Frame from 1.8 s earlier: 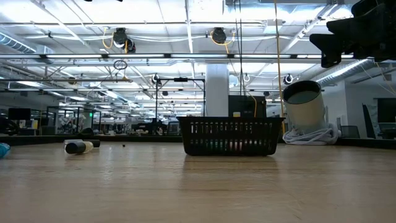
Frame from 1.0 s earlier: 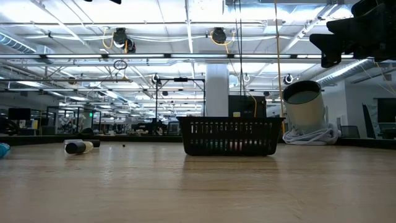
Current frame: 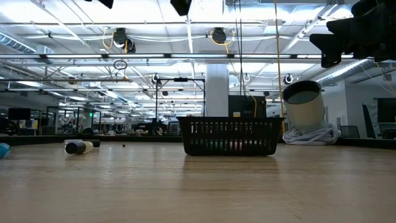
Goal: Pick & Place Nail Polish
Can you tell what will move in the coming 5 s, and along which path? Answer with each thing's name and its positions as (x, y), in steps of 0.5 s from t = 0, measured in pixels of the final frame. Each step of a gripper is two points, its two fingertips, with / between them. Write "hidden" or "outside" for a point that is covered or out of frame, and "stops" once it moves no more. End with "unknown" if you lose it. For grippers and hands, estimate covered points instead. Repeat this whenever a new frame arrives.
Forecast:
purple nail polish bottle: hidden (202, 11) (207, 49) (212, 86) (215, 109) hidden hidden hidden hidden hidden hidden
robot's left gripper: outside (209, 5)/(209, 1) (217, 61)/(218, 58) (222, 107)/(224, 105) (221, 109)/(225, 105) (173, 71)/(180, 64) (104, 113)/(112, 113) (86, 138)/(95, 139) (77, 146)/(86, 148) (84, 148)/(90, 149) (86, 149)/(88, 149)

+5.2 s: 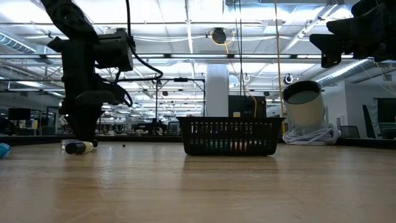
gray nail polish bottle: (79, 144) (119, 109) (159, 75) (192, 40) (196, 9) hidden hidden hidden hidden (201, 46) (203, 84)
robot's left gripper: (88, 148)/(89, 149) (110, 144)/(111, 144) (175, 90)/(175, 89) (200, 28)/(199, 25) outside outside outside outside outside (211, 53)/(210, 50) (213, 110)/(213, 108)

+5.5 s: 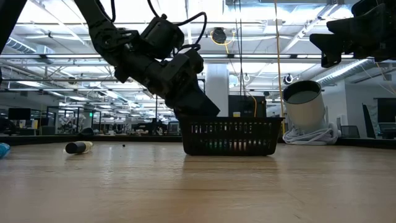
blue nail polish bottle: (3, 150) (3, 150) (3, 150) (3, 150) (3, 150) (7, 150) stops
robot's left gripper: (215, 116)/(216, 111) (164, 103)/(169, 96) (46, 114)/(57, 112) (22, 112)/(10, 111) (10, 125)/outside (7, 152)/outside (10, 155)/(1, 156) (3, 153)/(9, 151) (48, 109)/(54, 104) (30, 143)/(29, 141) (68, 138)/(71, 137)

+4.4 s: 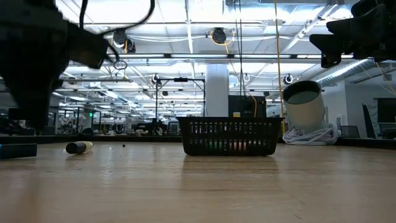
robot's left gripper: (48, 128)/(48, 125) (45, 141)/(46, 142) (111, 128)/(114, 125) (131, 128)/(140, 124) (87, 141)/(108, 138) (81, 132)/(99, 129) (39, 115)/(55, 117) (0, 121)/(23, 124) (3, 135)/(25, 138) outside/(17, 155) (8, 157)/(31, 158)

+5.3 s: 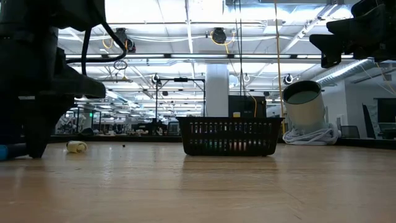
blue nail polish bottle: (9, 152) (6, 152) (28, 146) (108, 97) hidden hidden hidden hidden (210, 99) (199, 117) (198, 129)
robot's left gripper: (17, 159)/(40, 158) (1, 161)/(25, 161) (31, 159)/(35, 159) (123, 89)/(125, 87) (196, 31)/(198, 28) outside outside outside (211, 98)/(212, 96) (203, 108)/(206, 105) (197, 90)/(204, 79)

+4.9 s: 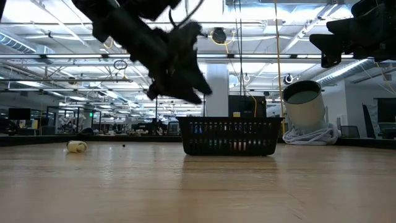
robot's left gripper: (201, 102)/(209, 94) (94, 93)/(98, 79) outside outside outside outside (134, 30)/(135, 27) outside outside outside outside

